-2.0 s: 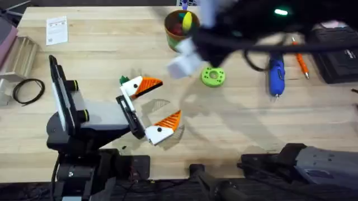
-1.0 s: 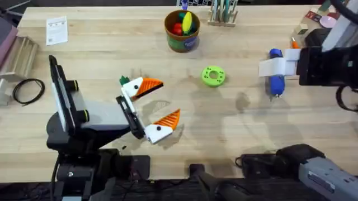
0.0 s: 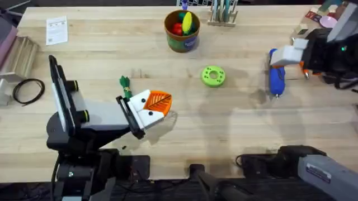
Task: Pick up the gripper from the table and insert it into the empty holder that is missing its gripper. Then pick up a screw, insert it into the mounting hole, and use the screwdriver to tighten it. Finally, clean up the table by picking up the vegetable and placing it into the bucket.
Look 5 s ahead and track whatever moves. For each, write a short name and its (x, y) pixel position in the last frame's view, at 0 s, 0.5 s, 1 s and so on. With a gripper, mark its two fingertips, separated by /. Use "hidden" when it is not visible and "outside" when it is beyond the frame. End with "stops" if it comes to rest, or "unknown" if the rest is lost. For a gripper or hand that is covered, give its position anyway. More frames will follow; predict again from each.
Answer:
blue electric screwdriver: (276, 73) (276, 73) (276, 73) (276, 73) (275, 74) (273, 48) (269, 14) (236, 2) (188, 13) (159, 23) (143, 30)
right gripper: (273, 66)/(312, 73) (273, 57)/(309, 63) (267, 58)/(298, 63) (265, 64)/(288, 67) (266, 68)/(283, 69) outside outside outside outside outside (123, 31)/(126, 11)

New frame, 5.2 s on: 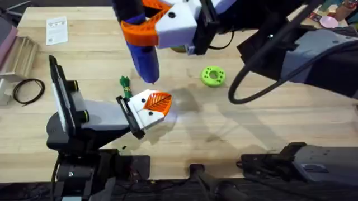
blue electric screwdriver: (137, 34) (122, 42) (114, 49) (111, 50) (109, 50) (112, 51) (112, 51) (111, 50) (112, 51) (142, 39) (171, 26)
right gripper: (123, 31)/(126, 11) (109, 43)/(111, 22) (102, 52)/(104, 31) (100, 55)/(102, 33) (99, 58)/(100, 35) (103, 61)/(104, 37) (102, 60)/(103, 36) (102, 59)/(103, 36) (102, 59)/(103, 37) (129, 33)/(133, 20) (156, 7)/(162, 3)

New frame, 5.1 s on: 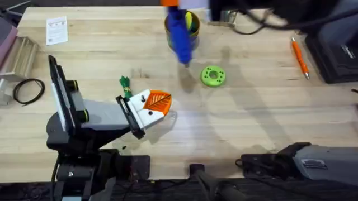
blue electric screwdriver: (177, 24) (252, 44) (255, 55) (257, 65) stops
small black screw: (143, 99) (143, 99) (143, 99) (141, 96) (134, 83) hidden hidden hidden hidden hidden hidden
left gripper: (171, 94)/(172, 96) (171, 94)/(172, 96) (171, 94)/(172, 96) (169, 92)/(174, 98) (159, 80)/(176, 107) (145, 80)/(155, 103) (131, 80)/(138, 98) (123, 86)/(139, 90) (115, 92)/(140, 83) (118, 93)/(134, 87) (121, 94)/(129, 91)
right gripper: (162, 2)/(168, 0) (238, 41)/(252, 26) (242, 57)/(252, 43) (245, 62)/(256, 50) (248, 35)/(270, 24) (252, 30)/(275, 21) (255, 26)/(279, 18) stops

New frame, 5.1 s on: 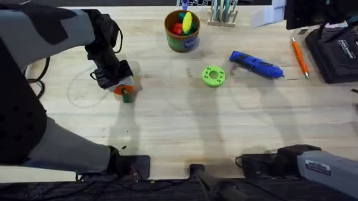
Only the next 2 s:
green toy asparagus bundle: (125, 91) (147, 27) (166, 11) (176, 23) (177, 25)
left gripper: (121, 94)/(128, 92) outside outside (167, 15)/(184, 16) (158, 11)/(189, 13)

